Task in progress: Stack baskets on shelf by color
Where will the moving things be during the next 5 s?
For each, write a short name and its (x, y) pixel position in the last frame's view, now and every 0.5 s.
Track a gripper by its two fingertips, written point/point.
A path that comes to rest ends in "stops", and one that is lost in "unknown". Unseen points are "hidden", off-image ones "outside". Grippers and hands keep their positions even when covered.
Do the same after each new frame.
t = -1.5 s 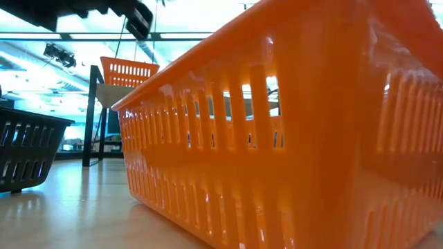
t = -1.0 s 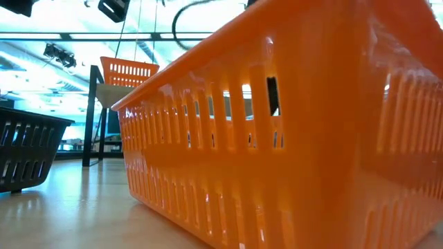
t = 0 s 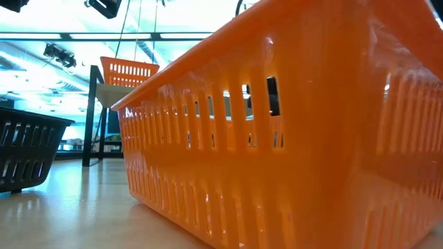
robot's right gripper: (287, 143)/(293, 142) (306, 120)/(306, 120) (325, 42)/(325, 42) (294, 35)/(294, 35) (277, 53)/(277, 53) (258, 71)/(258, 71) (257, 77)/(257, 78) (259, 77)/(256, 77) (261, 75)/(256, 73) (258, 67)/(253, 64) (256, 57)/(251, 53)

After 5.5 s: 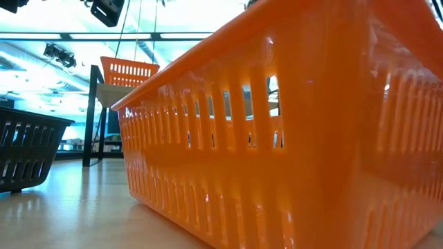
robot's right gripper: (248, 39)/(247, 39) (286, 24)/(294, 31) (328, 59)/(338, 64) (325, 109)/(339, 112) (317, 134)/(330, 136) (246, 104)/(248, 106) (282, 90)/(282, 91) (316, 86)/(315, 90) (309, 122)/(309, 123) (282, 128)/(281, 128) (229, 108)/(230, 108)

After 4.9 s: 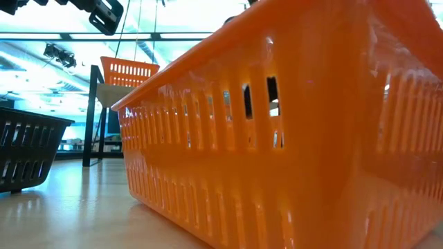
orange slotted plastic basket: hidden hidden hidden hidden hidden hidden hidden (183, 130) (172, 76) (158, 36) (147, 28)
robot's left gripper: outside outside outside outside (143, 38)/(128, 23) (153, 104)/(137, 97) (160, 136)/(148, 137) (159, 136)/(158, 136) (159, 55)/(158, 55) outside (140, 7)/(140, 7)
robot's right gripper: (233, 109)/(233, 109) (218, 93)/(218, 93) (206, 69)/(206, 72) (227, 97)/(233, 98) (234, 79)/(241, 83) outside/(254, 2) (233, 2)/(241, 12) outside outside outside outside

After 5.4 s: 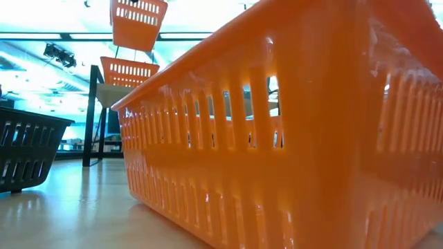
orange slotted plastic basket: (138, 22) (127, 33) (127, 43) (127, 53) (127, 56) (127, 57) (127, 63) (127, 67) stops
robot's left gripper: (135, 1)/(135, 1) (125, 18)/(125, 18) (125, 34)/(125, 34) (125, 45)/(125, 45) (128, 43)/(128, 44) (128, 43)/(128, 44) (133, 29)/(133, 29) (125, 20)/(124, 16) outside outside outside

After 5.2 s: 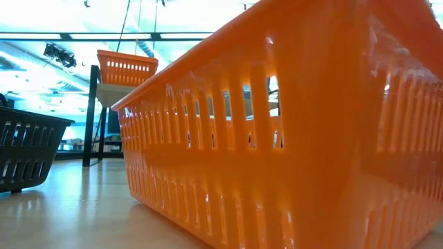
black slotted plastic basket: (28, 149) (39, 129) (51, 108) (122, 30) (171, 10) (178, 19) (180, 41) (182, 62) (183, 63) (183, 68) (183, 72)
robot's left gripper: outside outside outside outside outside (170, 9)/(170, 8) (173, 44)/(173, 44) (175, 55)/(175, 55) (175, 55)/(176, 54) (175, 55)/(176, 54) (176, 45)/(176, 44)

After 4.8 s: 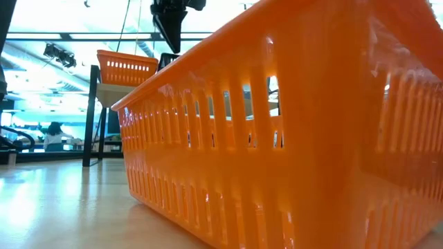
robot's left gripper: (176, 52)/(177, 51) (172, 26)/(172, 24) outside (123, 5)/(120, 3) (146, 31)/(143, 28) (175, 32)/(172, 29) outside outside outside outside outside
robot's right gripper: outside outside outside outside outside outside/(442, 6) outside outside outside outside outside

